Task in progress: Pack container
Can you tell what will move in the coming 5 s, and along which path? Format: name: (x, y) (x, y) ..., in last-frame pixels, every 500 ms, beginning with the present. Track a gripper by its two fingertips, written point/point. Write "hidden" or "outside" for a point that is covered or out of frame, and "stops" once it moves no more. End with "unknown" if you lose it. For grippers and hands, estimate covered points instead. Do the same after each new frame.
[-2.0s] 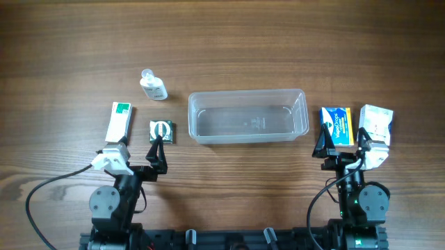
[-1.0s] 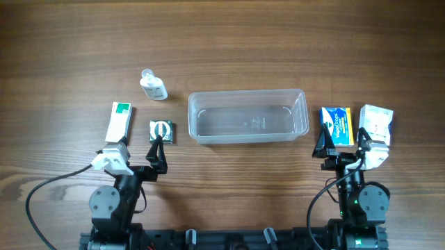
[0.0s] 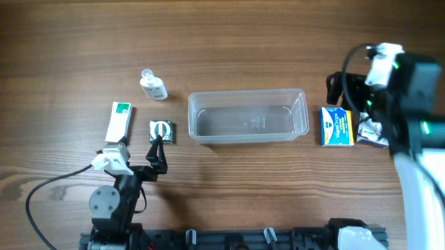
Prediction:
blue VapoDrops box: (337, 126) (337, 127) (329, 121) (310, 106) (284, 113) (280, 118) stops
white box with navy sides: (375, 126) (375, 126) (375, 126) hidden (375, 126) (375, 126) hidden (375, 126) (374, 127) (365, 122) (317, 98)
robot's right gripper: (329, 83)/(367, 88) (320, 115)/(352, 119) (322, 128)/(345, 131) (306, 104)/(331, 103) (272, 115)/(294, 115) (266, 117)/(297, 117) (352, 95)/(387, 112) (365, 118)/(396, 133) (359, 117)/(388, 132) (357, 122)/(377, 135) (294, 106)/(320, 107)

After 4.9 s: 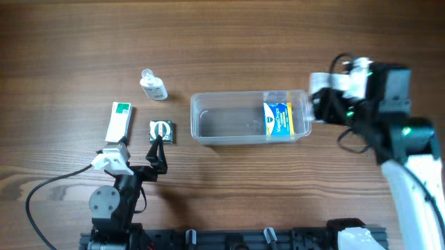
clear plastic container: (250, 117) (250, 117) (251, 118) (259, 118) stops
blue VapoDrops box: (279, 119) (279, 119) (280, 120) (288, 120) stops
white box with navy sides: (330, 97) (265, 103) (255, 117) (260, 124) stops
robot's left gripper: (124, 137)/(158, 136) (124, 137)/(158, 136) (124, 137)/(158, 136) (124, 137)/(158, 136) (124, 137)/(158, 136) (124, 137)/(158, 136) (124, 137)/(158, 136) (110, 143)/(146, 138) (89, 114)/(133, 107) (83, 116)/(120, 114) (96, 114)/(128, 117)
robot's right gripper: (311, 101)/(337, 104) (245, 107)/(270, 107) (240, 122)/(265, 122) (244, 128)/(276, 122) (253, 110)/(261, 108) (254, 117)/(259, 116) (329, 92)/(375, 91) (345, 137)/(391, 135) stops

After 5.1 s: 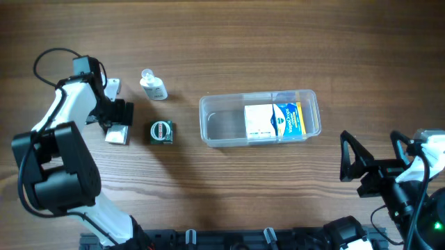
slim white and green box: (119, 123) (115, 124) (113, 124) (113, 124) (115, 125) (125, 103) hidden hidden hidden hidden (226, 111)
robot's left gripper: (97, 116)/(129, 119) (99, 119)/(118, 118) (115, 98)/(147, 99) (88, 125)/(120, 112) (110, 125)/(124, 120) (121, 102)/(133, 100) (234, 95)/(244, 106) (226, 93)/(232, 114) (236, 89)/(239, 92) (241, 102)/(248, 107) (198, 92)/(216, 99)
robot's right gripper: (345, 137)/(391, 135) (345, 137)/(391, 135) (345, 137)/(391, 135) (344, 138)/(390, 136) (344, 138)/(391, 136) (344, 138)/(390, 136) (344, 138)/(391, 136) (344, 138)/(391, 136) (344, 138)/(391, 136) (344, 138)/(390, 136) (342, 146)/(387, 145)

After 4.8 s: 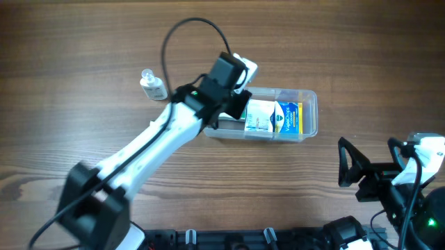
small dark green box: hidden (161, 132) hidden hidden (214, 98) (257, 109) (264, 112) stops
robot's left gripper: (234, 87)/(248, 96) (144, 121)/(179, 120) (148, 133)/(179, 127) (157, 132)/(176, 130) (197, 89)/(218, 94) (256, 105)/(273, 111) (253, 105)/(278, 112) (212, 69)/(249, 72) (113, 69)/(146, 63) (137, 71)/(158, 70) (153, 74)/(162, 75)

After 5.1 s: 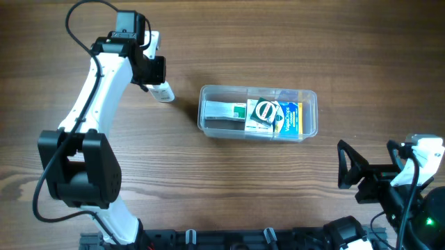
small white bottle: (159, 88) (175, 93) (196, 105) (222, 120) (227, 124) stops
robot's left gripper: (154, 74)/(160, 74) (157, 79)/(165, 80) (197, 96)/(205, 99) (225, 106)/(233, 109) (208, 98)/(242, 109) (77, 153)/(129, 143) (73, 186)/(108, 173) (96, 146)/(132, 133) (120, 146)/(151, 139) (119, 141)/(150, 135) (119, 141)/(150, 135)

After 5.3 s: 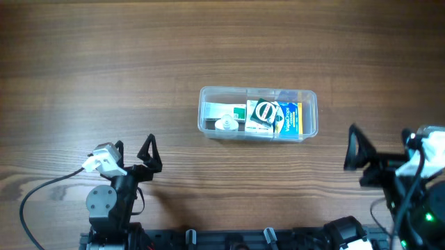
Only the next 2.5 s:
robot's right gripper: (353, 130)/(402, 133) (315, 137)/(351, 135) (308, 141)/(343, 138) stops

